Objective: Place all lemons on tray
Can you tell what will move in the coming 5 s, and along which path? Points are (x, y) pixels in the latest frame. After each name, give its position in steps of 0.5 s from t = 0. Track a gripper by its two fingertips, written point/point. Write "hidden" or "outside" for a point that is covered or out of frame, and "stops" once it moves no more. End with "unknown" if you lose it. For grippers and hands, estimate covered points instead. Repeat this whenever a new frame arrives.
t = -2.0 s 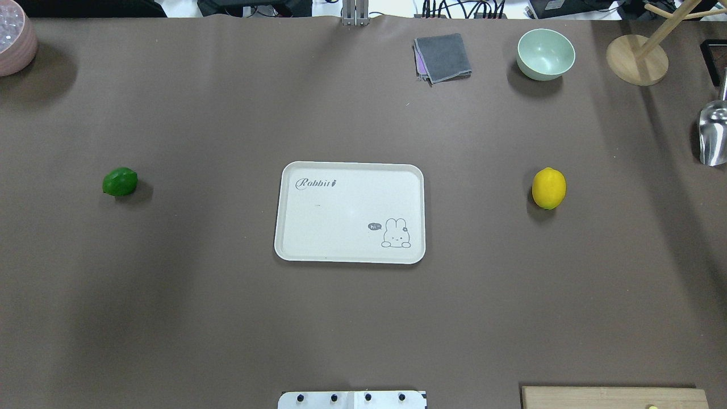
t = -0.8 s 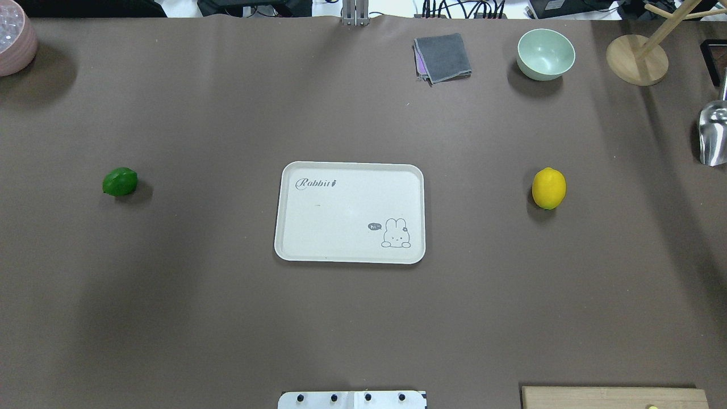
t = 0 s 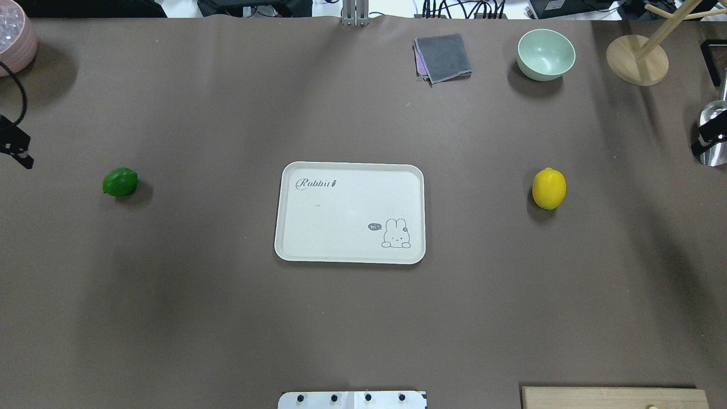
green lemon: (120, 182) (120, 182) (120, 182) (120, 182) (120, 182) (119, 181) (111, 176) (99, 153) (114, 141) (156, 142) (193, 142)
yellow lemon: (549, 189) (549, 189) (549, 189) (549, 189) (549, 189) (549, 189) (548, 189) (546, 189) (526, 189) (486, 189) (449, 193)
robot's left gripper: outside/(21, 167) (48, 168)/(96, 161) (80, 156)/(124, 151) (90, 169)/(132, 163) (100, 179)/(139, 171) (109, 186)/(137, 180) (100, 182)/(131, 177) (79, 159)/(115, 154) (95, 136)/(134, 130) (145, 141)/(182, 133) (181, 151)/(216, 142)
robot's right gripper: (701, 151)/outside (649, 148)/(692, 149) (591, 149)/(633, 152) (559, 162)/(597, 163) (543, 176)/(581, 176) (537, 182)/(575, 180) (533, 185)/(570, 183) (531, 188)/(562, 186) (527, 183)/(554, 182) (483, 185)/(509, 178) (430, 195)/(454, 182)

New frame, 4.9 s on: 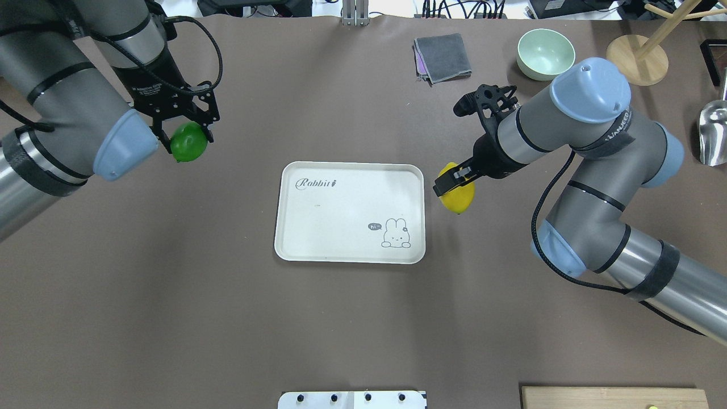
green lemon: (189, 142) (208, 140) (227, 145) (251, 156) (269, 167) (288, 178) (307, 189) (320, 196) (320, 187) (314, 179) (310, 176)
yellow lemon: (456, 189) (428, 205) (411, 223) (408, 227) (401, 211) (380, 213) (355, 219) (343, 218) (336, 212) stops
robot's left gripper: (174, 150)/(210, 141) (197, 150)/(232, 140) (211, 153)/(245, 142) (236, 165)/(268, 154) (255, 177)/(286, 165) (281, 188)/(311, 175) (298, 200)/(327, 188) (308, 206)/(335, 193) (308, 201)/(336, 188) (297, 175)/(325, 161) (297, 166)/(335, 144)
robot's right gripper: (438, 192)/(463, 180) (411, 209)/(433, 191) (395, 229)/(417, 210) (393, 234)/(415, 215) (387, 215)/(410, 195) (383, 214)/(413, 188) (390, 204)/(421, 178) (406, 189)/(437, 164) (410, 186)/(442, 162) (421, 177)/(452, 153) (426, 176)/(457, 153)

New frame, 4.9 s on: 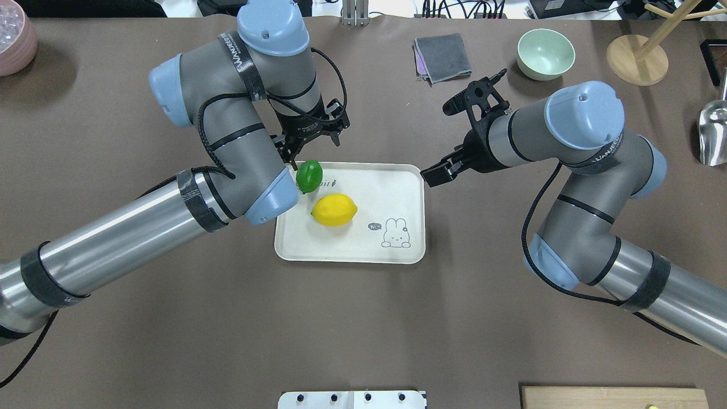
robot's left gripper: (296, 167)/(333, 146) (282, 173)/(322, 151) (186, 183)/(234, 167) (74, 162)/(126, 158) outside/(47, 175) outside outside outside outside outside outside
robot's right gripper: (425, 175)/(456, 152) (431, 176)/(462, 154) (474, 176)/(507, 158) (525, 176)/(566, 163) (601, 178)/(645, 168) (683, 189)/outside outside outside outside outside outside

